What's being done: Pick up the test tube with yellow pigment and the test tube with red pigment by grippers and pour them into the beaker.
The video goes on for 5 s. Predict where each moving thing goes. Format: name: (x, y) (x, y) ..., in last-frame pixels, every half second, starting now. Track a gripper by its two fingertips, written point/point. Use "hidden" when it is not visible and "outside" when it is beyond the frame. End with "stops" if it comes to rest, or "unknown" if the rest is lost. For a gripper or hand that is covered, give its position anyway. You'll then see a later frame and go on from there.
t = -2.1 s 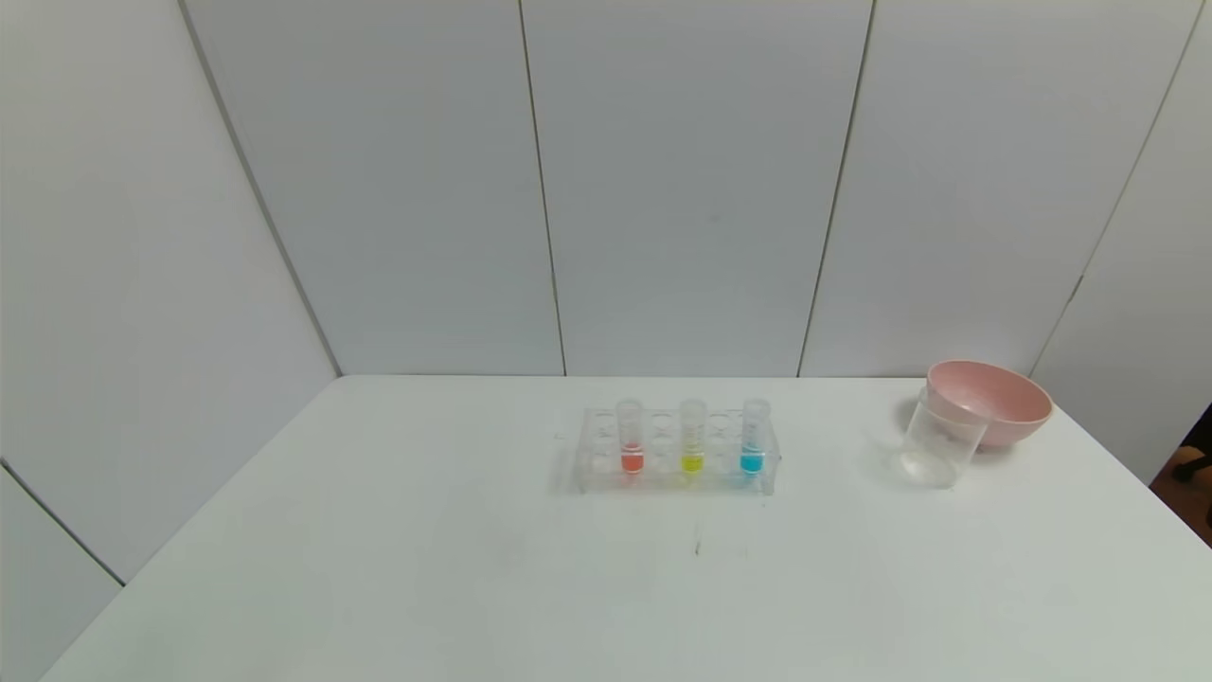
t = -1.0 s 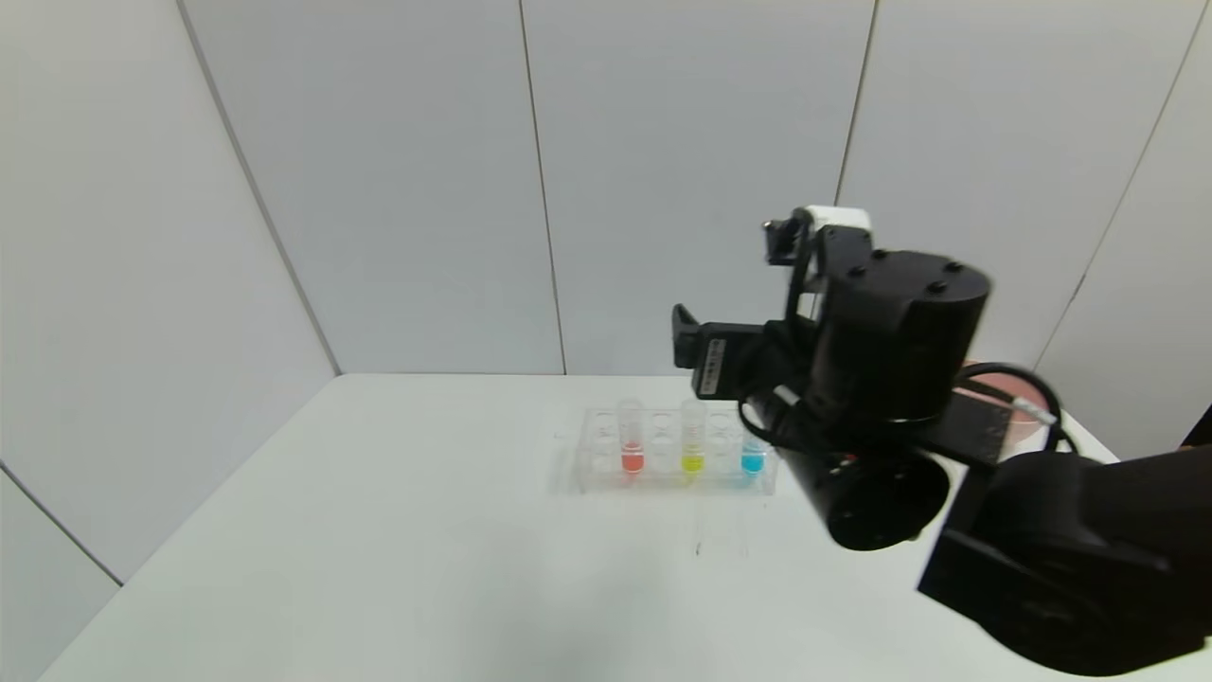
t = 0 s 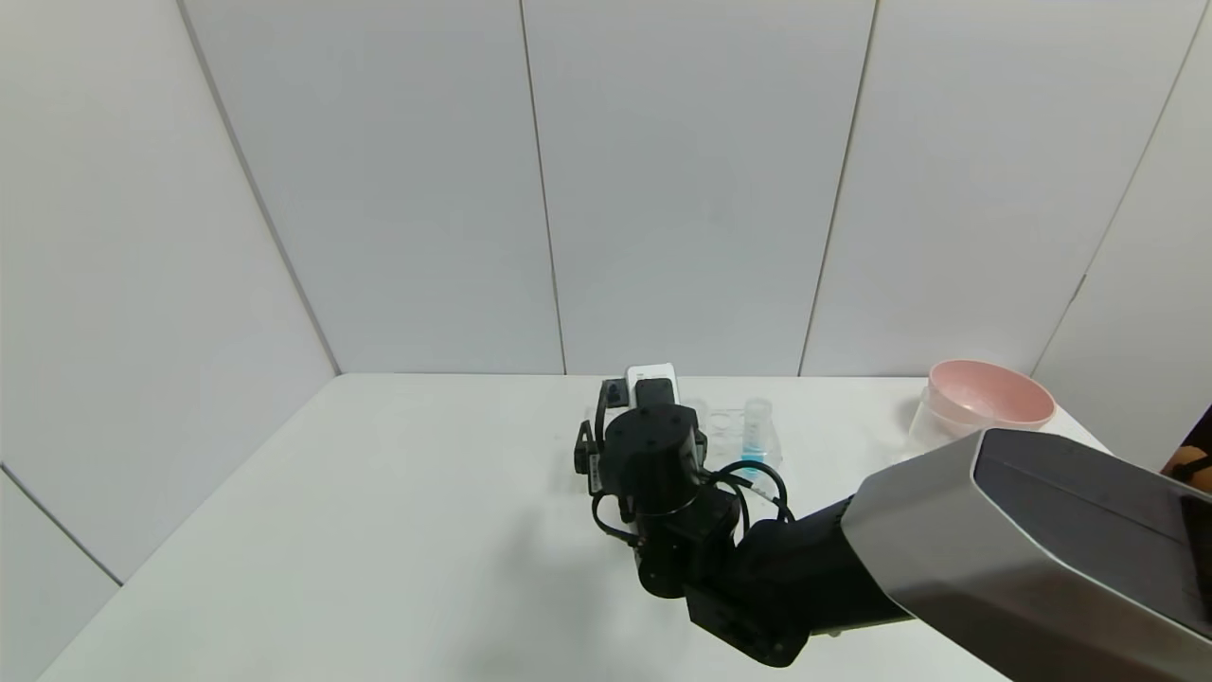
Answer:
test tube with red pigment: hidden hidden hidden hidden hidden hidden hidden (921, 306) (1037, 319) (1087, 332) (1062, 347)
robot's right gripper: (595, 424)/(678, 418) (593, 426)/(671, 421) (618, 431)/(650, 429) (623, 431)/(643, 429) (622, 409)/(642, 408) (622, 354)/(646, 353) (730, 298)/(754, 297) (907, 300)/(930, 301) (1044, 307)/(1068, 305) (1072, 339)/(1094, 328) (1049, 365)/(1066, 348)

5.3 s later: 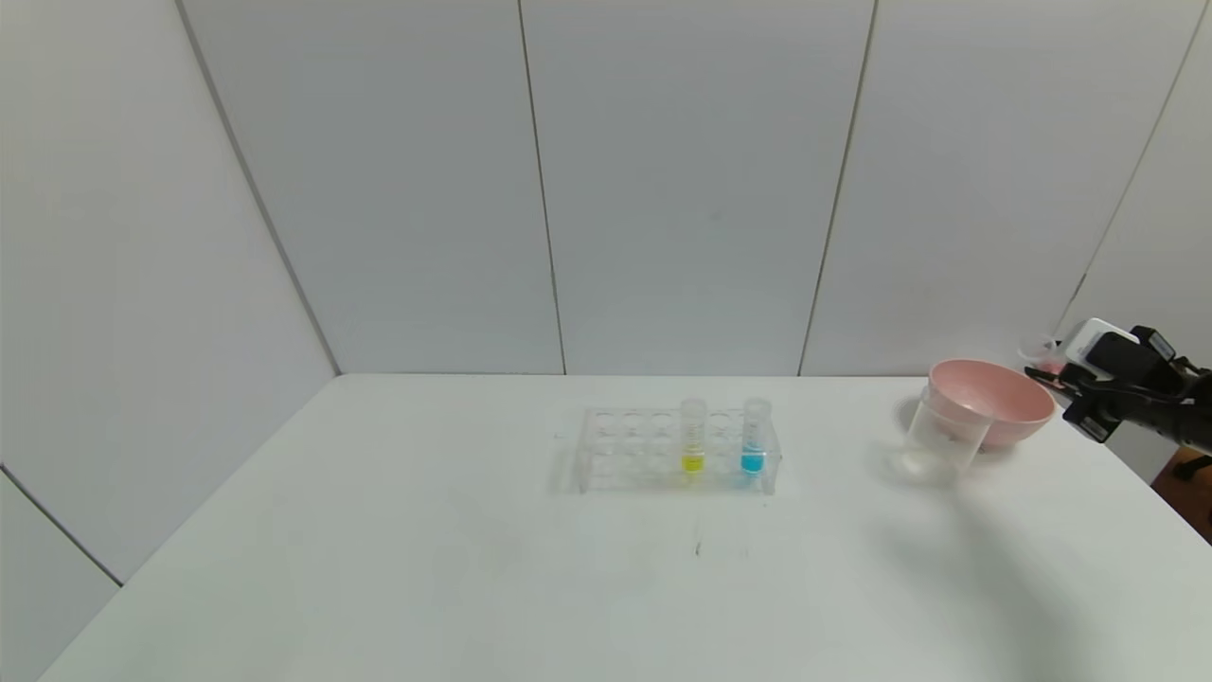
test tube with red pigment: (1049, 354) (1041, 353) (1033, 352) (1026, 350) (1025, 350) (1025, 350) (1027, 348) (1030, 345) (1031, 343) (1032, 341) (1032, 321)
robot's right gripper: (1031, 371)/(1045, 352) (1005, 367)/(1018, 349) (1007, 352)/(1021, 334) (1007, 357)/(1020, 339) (1005, 361)/(1015, 343) (1011, 354)/(1020, 336) (1011, 354)/(1020, 336) (1013, 351)/(1022, 333) (1017, 348)/(1025, 330) (1017, 349)/(1025, 331) (1020, 325)/(1034, 308)

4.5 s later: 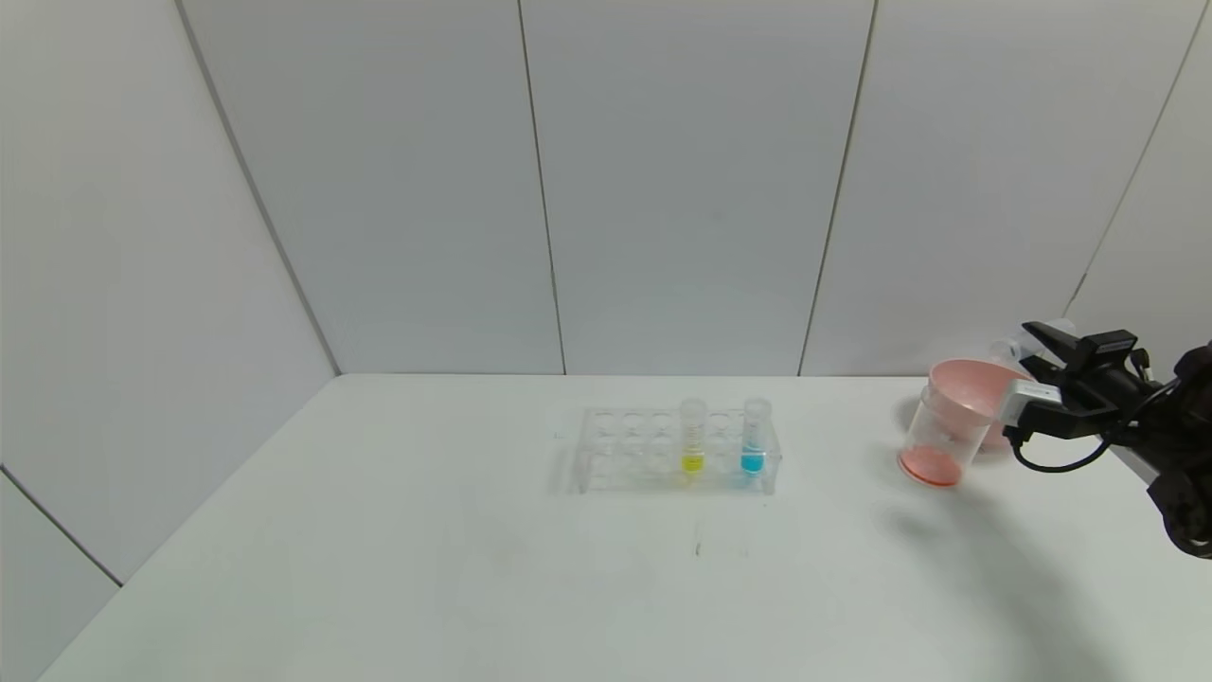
test tube with red pigment: (1032, 341) (1032, 320) (1017, 318) (1002, 324) (1000, 340) (998, 366) (982, 395) (977, 404) stops
robot's right gripper: (1017, 348)/(1025, 331) (1021, 322)/(1036, 304) (1021, 298)/(1043, 287) (984, 320)/(1006, 316) (988, 337)/(1009, 338) (986, 346)/(1023, 348) (983, 309)/(1049, 310) (926, 236)/(1012, 225) (856, 280)/(955, 289) (758, 396)/(861, 396) (673, 471)/(768, 459)

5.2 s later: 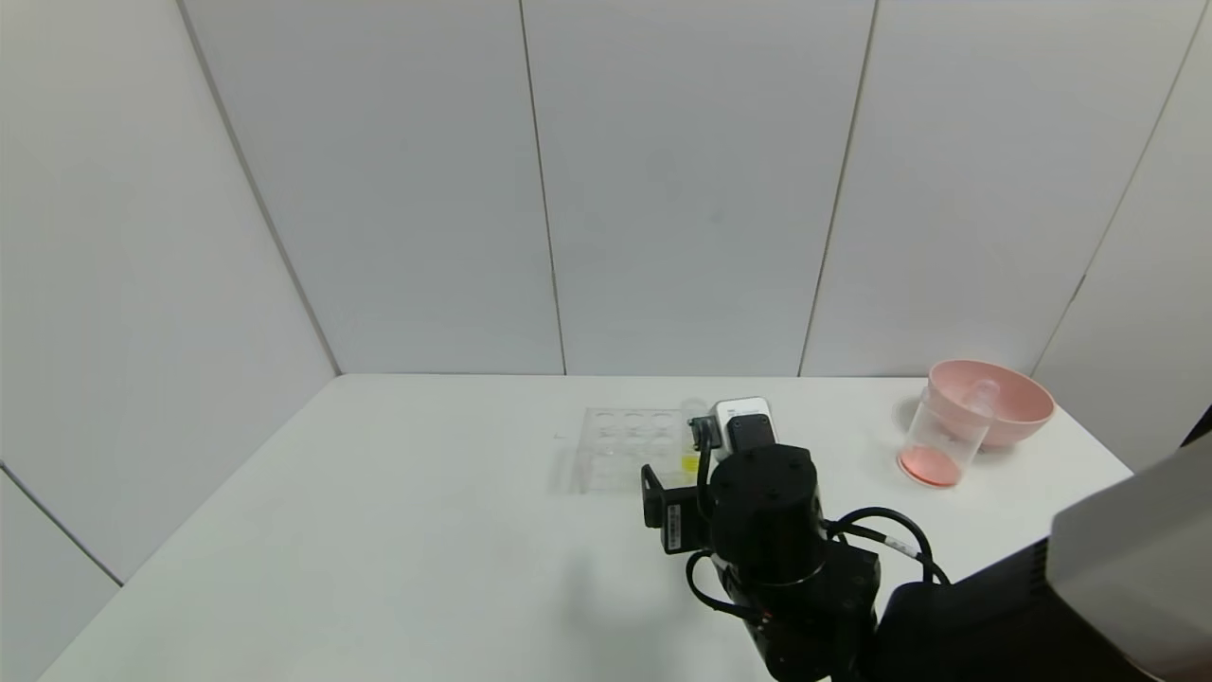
test tube with yellow pigment: (693, 441) hidden hidden hidden hidden hidden hidden (1002, 283) (1081, 260) (1065, 285) (1049, 310)
robot's right gripper: (655, 468)/(745, 458) (641, 451)/(722, 446) (656, 442)/(712, 440) (678, 439)/(698, 438) (680, 420)/(700, 419) (698, 365)/(720, 366) (830, 281)/(854, 284) (995, 287)/(1019, 287) (1065, 265)/(1091, 257) (1030, 334)/(1052, 322) (1037, 341)/(1055, 325)

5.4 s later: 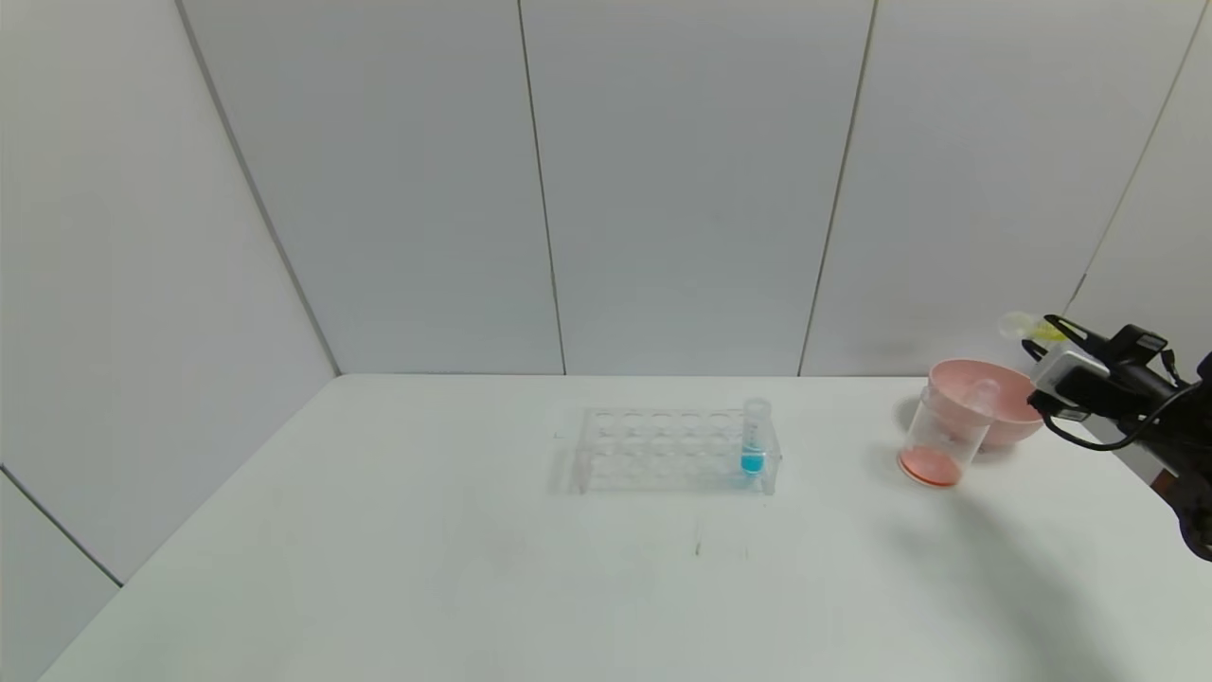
test tube with yellow pigment: (1036, 330) (1022, 331) (1018, 332) (1029, 334) (1037, 332) (1040, 327) (1040, 322) (1040, 317) (1023, 347) (1014, 375) (998, 400)
robot's right gripper: (1029, 341)/(1045, 324) (1011, 342)/(1025, 324) (1010, 343)/(1022, 325) (1020, 346)/(1031, 328) (1030, 341)/(1041, 324) (1031, 340)/(1041, 322) (1030, 336)/(1042, 319) (1039, 303)/(1062, 292) (1014, 339)/(1037, 336) (1003, 373)/(1024, 374) (981, 388)/(1033, 391)

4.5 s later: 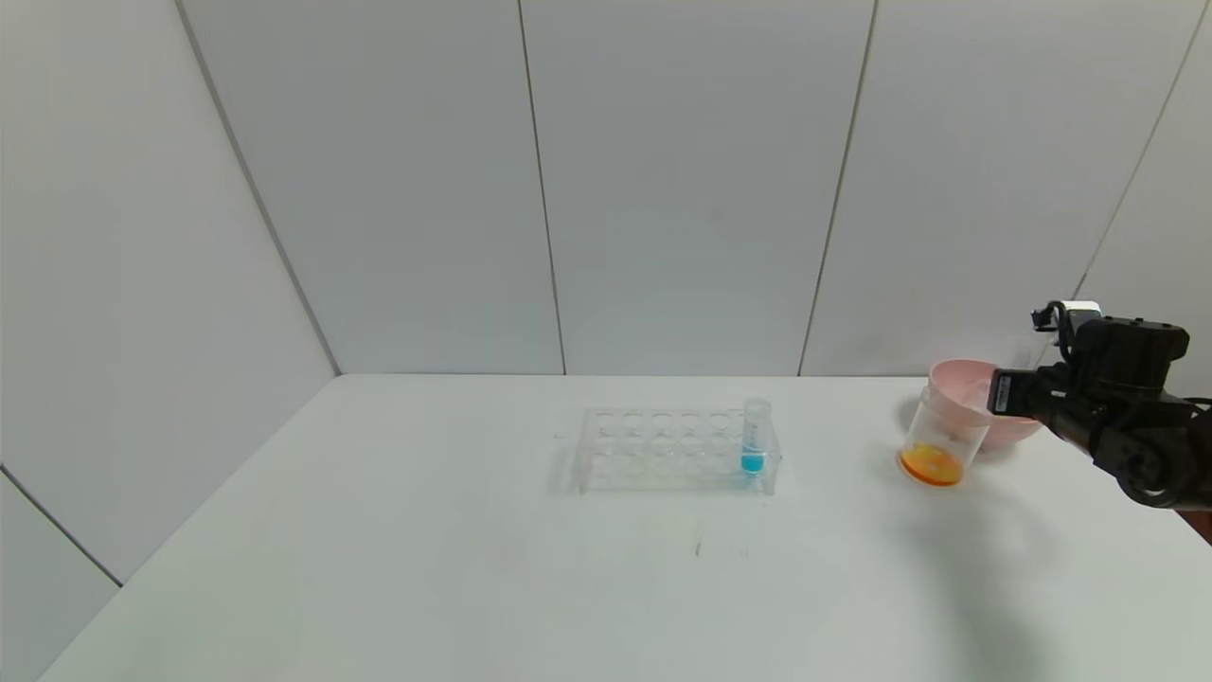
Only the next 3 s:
test tube with yellow pigment: (1013, 377) (997, 402) (987, 407) stops
robot's right gripper: (1002, 375)/(1023, 376) (981, 387)/(1034, 390) (987, 349)/(1061, 353) (1024, 301)/(1114, 311) (1119, 254)/outside outside outside

